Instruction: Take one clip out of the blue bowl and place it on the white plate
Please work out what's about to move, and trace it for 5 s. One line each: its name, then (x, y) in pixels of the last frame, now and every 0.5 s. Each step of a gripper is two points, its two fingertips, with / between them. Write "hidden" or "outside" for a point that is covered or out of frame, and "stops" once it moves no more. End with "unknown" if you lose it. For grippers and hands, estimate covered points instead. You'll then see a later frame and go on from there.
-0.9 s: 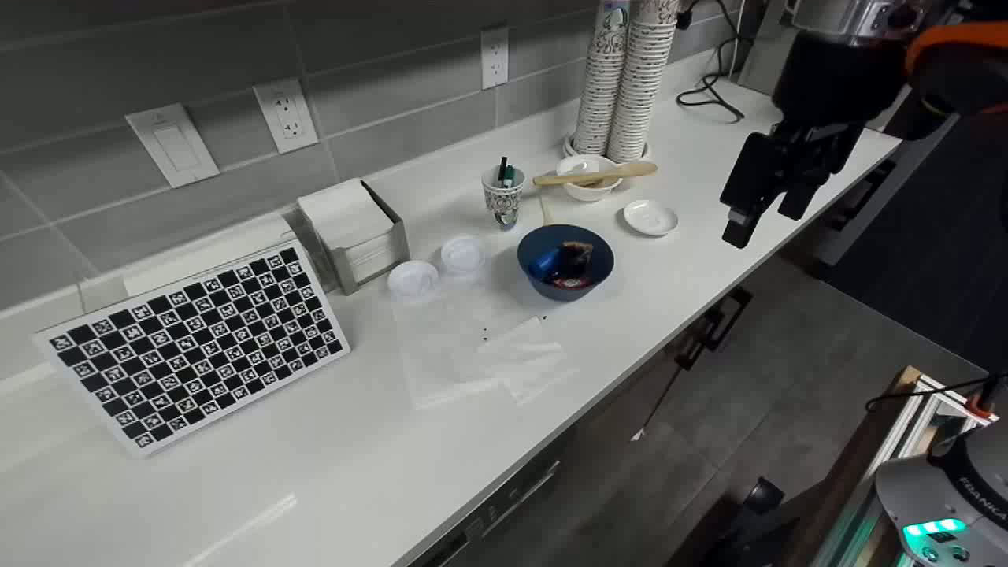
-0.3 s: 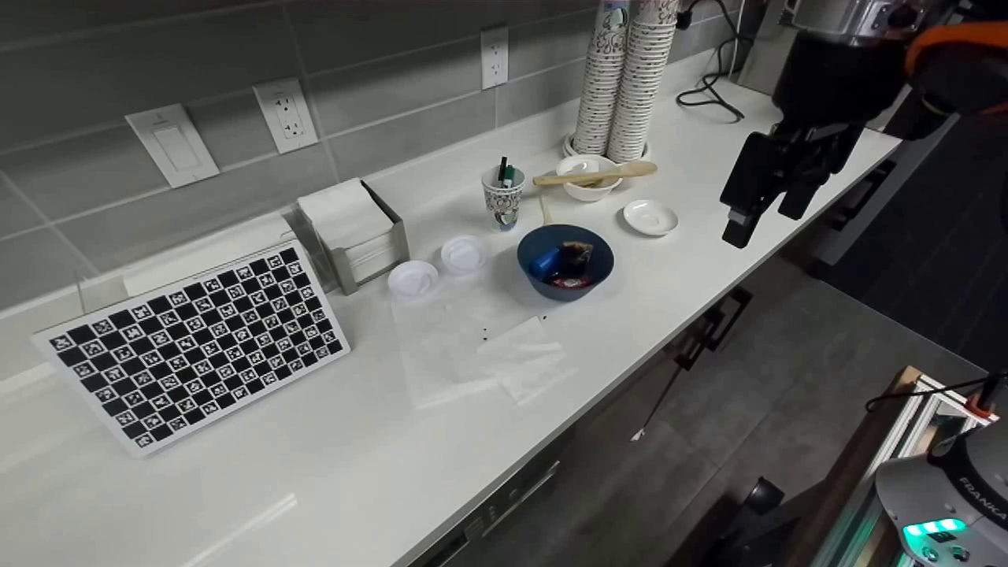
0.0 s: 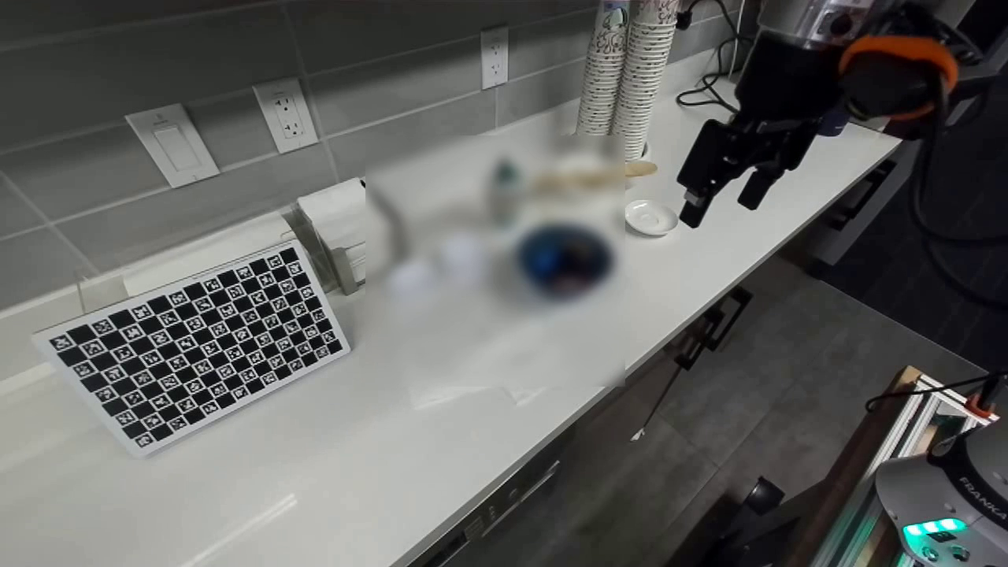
gripper: (746, 203)/(692, 219) (696, 219)/(644, 232) (677, 213)/(622, 219) (634, 221)/(585, 222) (621, 233)/(572, 232) (595, 259)/(547, 245) (600, 263)/(553, 245) (584, 274)/(549, 255) (565, 278)/(552, 270) (562, 282)/(546, 271) (561, 277)/(542, 265)

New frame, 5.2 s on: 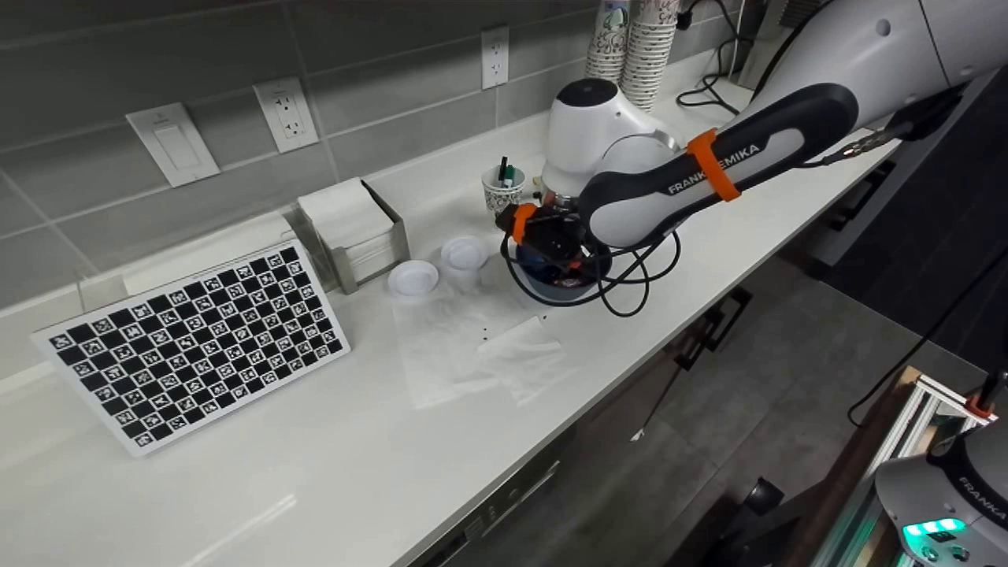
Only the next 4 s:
small red clip: (572, 282) (569, 278) (577, 249) (591, 209) hidden hidden hidden hidden hidden
gripper: (560, 276)/(549, 269) (559, 276)/(553, 272) (555, 252)/(554, 252) (557, 225)/(557, 225) (609, 185)/(608, 185) (673, 187)/(673, 187) (680, 206)/(680, 206) (671, 200)/(671, 200) (668, 204)/(662, 190)

